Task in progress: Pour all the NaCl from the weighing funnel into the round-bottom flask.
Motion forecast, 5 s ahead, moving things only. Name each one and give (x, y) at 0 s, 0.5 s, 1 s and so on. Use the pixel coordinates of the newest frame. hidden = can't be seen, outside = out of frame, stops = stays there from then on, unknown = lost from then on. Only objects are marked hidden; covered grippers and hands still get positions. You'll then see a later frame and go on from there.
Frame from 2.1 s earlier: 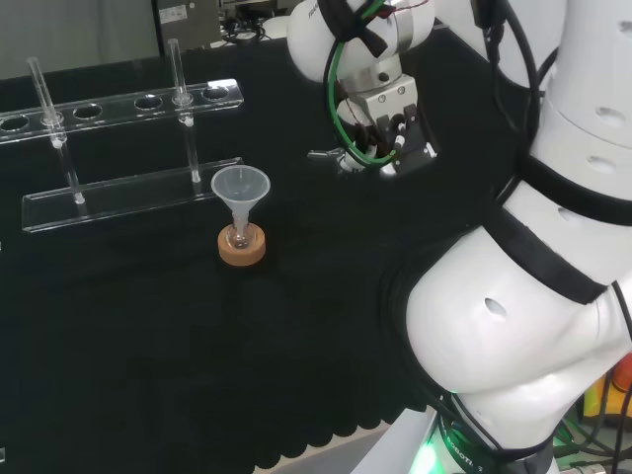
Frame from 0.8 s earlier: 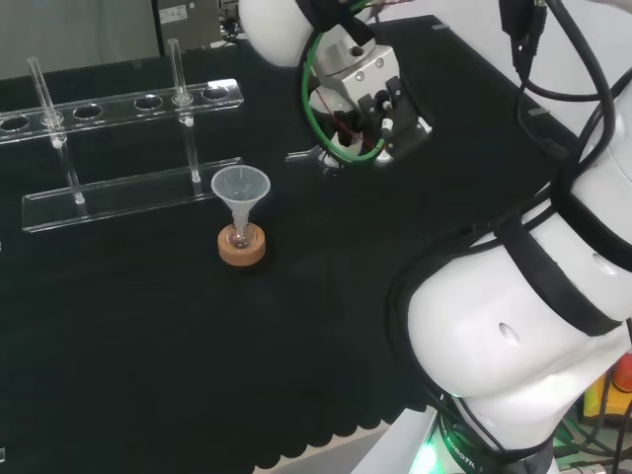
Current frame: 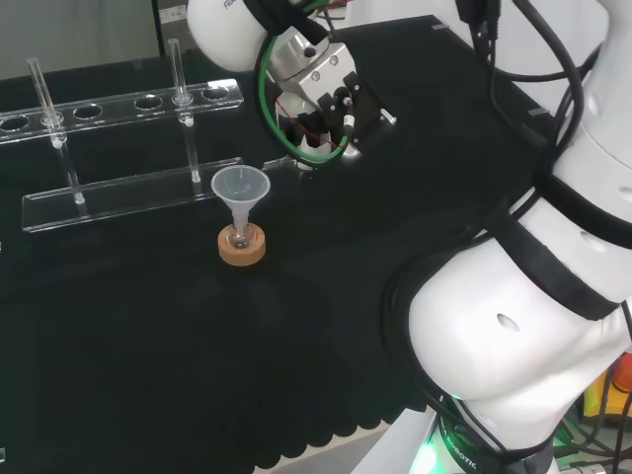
glass weighing funnel: (312, 152) (301, 155) (293, 157) (288, 159) (284, 158) (282, 160) (278, 165) (273, 164) stops
robot's hand: (315, 166) (302, 169) (297, 169) (303, 167) (290, 164) (292, 167) (292, 169) (289, 164) stops

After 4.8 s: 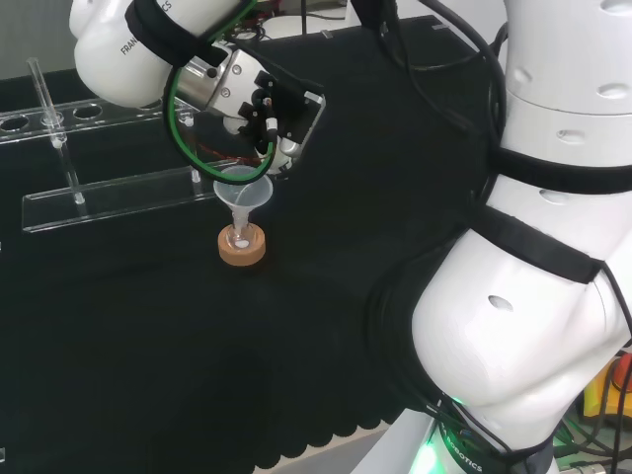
glass weighing funnel: (271, 164) (271, 164) (271, 161) (271, 159) (270, 157) (270, 156) (270, 155) (270, 153) (268, 150) (266, 147) (265, 145)
robot's hand: (288, 164) (289, 165) (289, 163) (286, 161) (282, 158) (281, 159) (279, 156) (278, 154) (280, 150) (280, 145) (274, 144)

